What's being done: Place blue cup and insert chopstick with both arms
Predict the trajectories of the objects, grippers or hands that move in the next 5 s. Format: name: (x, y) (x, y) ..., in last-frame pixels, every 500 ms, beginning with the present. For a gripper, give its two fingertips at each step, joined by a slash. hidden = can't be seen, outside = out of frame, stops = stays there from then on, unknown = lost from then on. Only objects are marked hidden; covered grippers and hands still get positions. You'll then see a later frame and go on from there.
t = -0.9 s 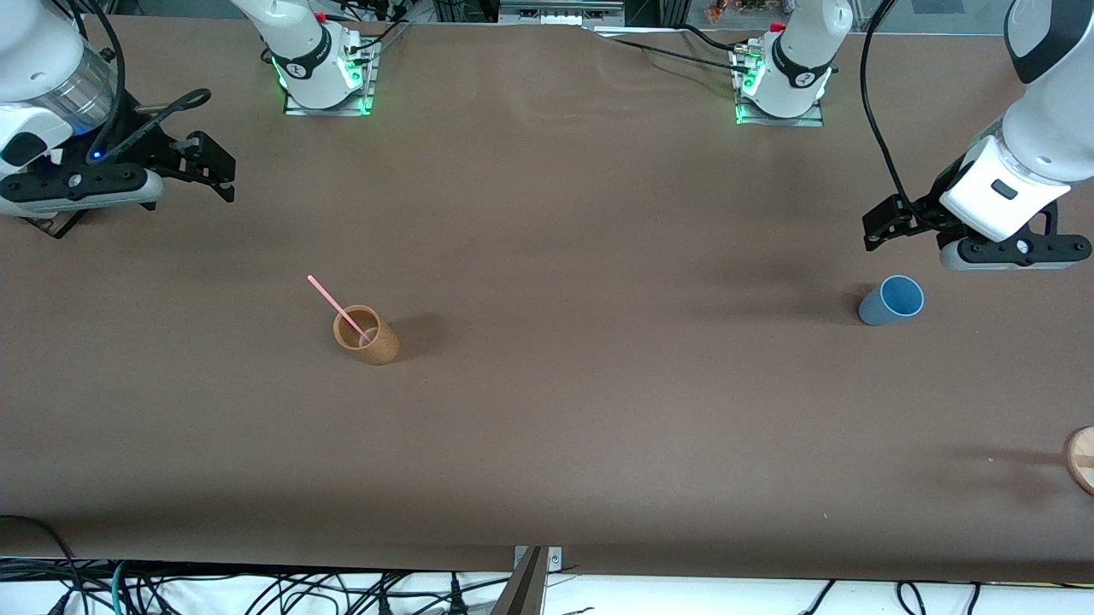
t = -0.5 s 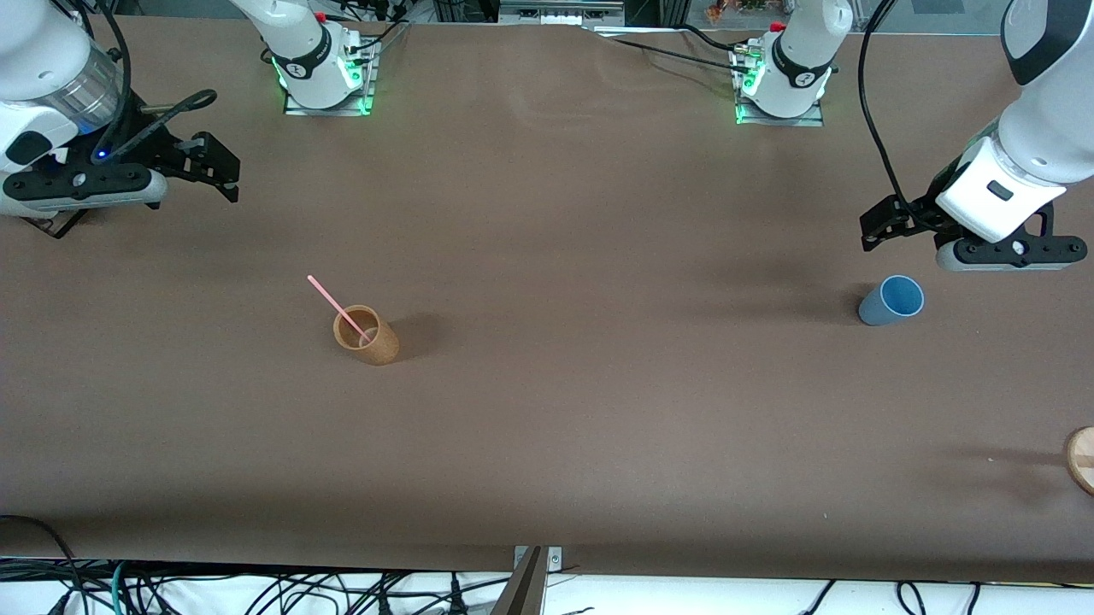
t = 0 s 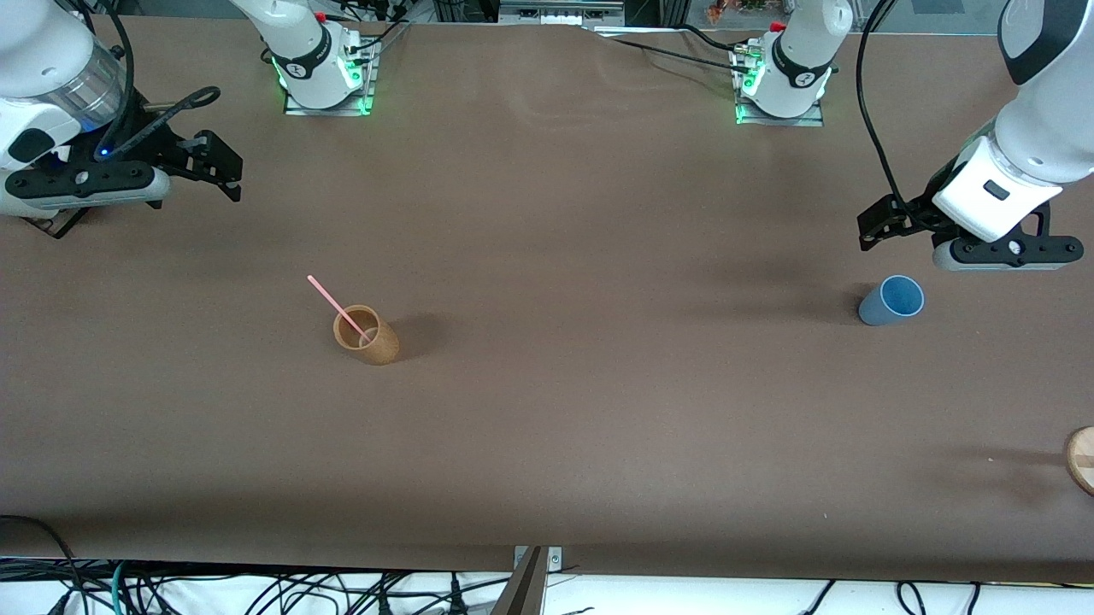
blue cup: (891, 301) (891, 301) (891, 301) (891, 301) (891, 301) (891, 301) (888, 302) (840, 300) (696, 288) (612, 280) hidden
left gripper: (238, 200)/(241, 167) (237, 200)/(240, 167) (236, 200)/(239, 167) (236, 200)/(239, 167) (235, 201)/(239, 168) (239, 206)/(242, 174) (257, 225)/(261, 195) (284, 255)/(288, 228) (314, 293)/(319, 264) (336, 316)/(342, 287) (347, 319)/(354, 292)
right gripper: (863, 249)/(860, 220) (864, 254)/(861, 225) (865, 258)/(862, 229) (904, 272)/(906, 249) (916, 285)/(919, 266) (893, 297)/(892, 277) (887, 305)/(887, 286) (840, 304)/(840, 286) (695, 293)/(695, 275) (605, 285)/(605, 266) (593, 279)/(593, 260)

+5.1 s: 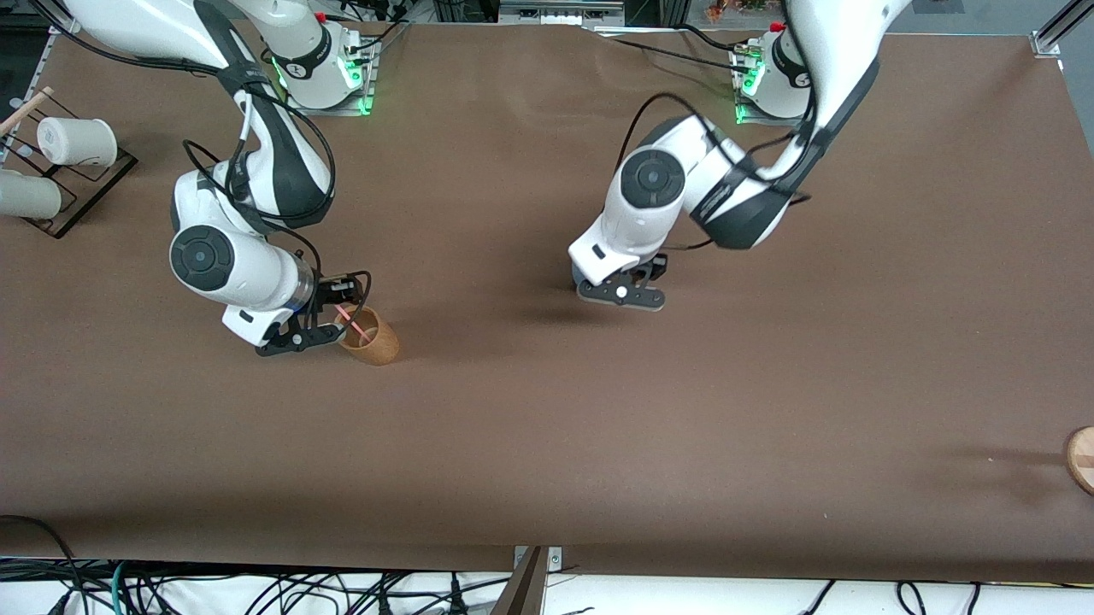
pink chopstick: (342, 311) (342, 311) (354, 312) (424, 282) (494, 251) (557, 226) (583, 226) (584, 233) (577, 239) stops
left gripper: (349, 319)/(356, 292) (348, 318)/(355, 293) (352, 310)/(358, 296) (422, 273)/(428, 263) (491, 236)/(498, 230) (553, 205)/(562, 202) (580, 205)/(588, 202) (581, 214)/(590, 209) (577, 232)/(591, 210) (443, 247)/(450, 220) (293, 247)/(295, 218)
right gripper: (591, 278)/(591, 260) (693, 256)/(691, 232) (845, 280)/(840, 252) (851, 263)/(846, 235) (857, 246)/(853, 218) (862, 232)/(858, 203) stops

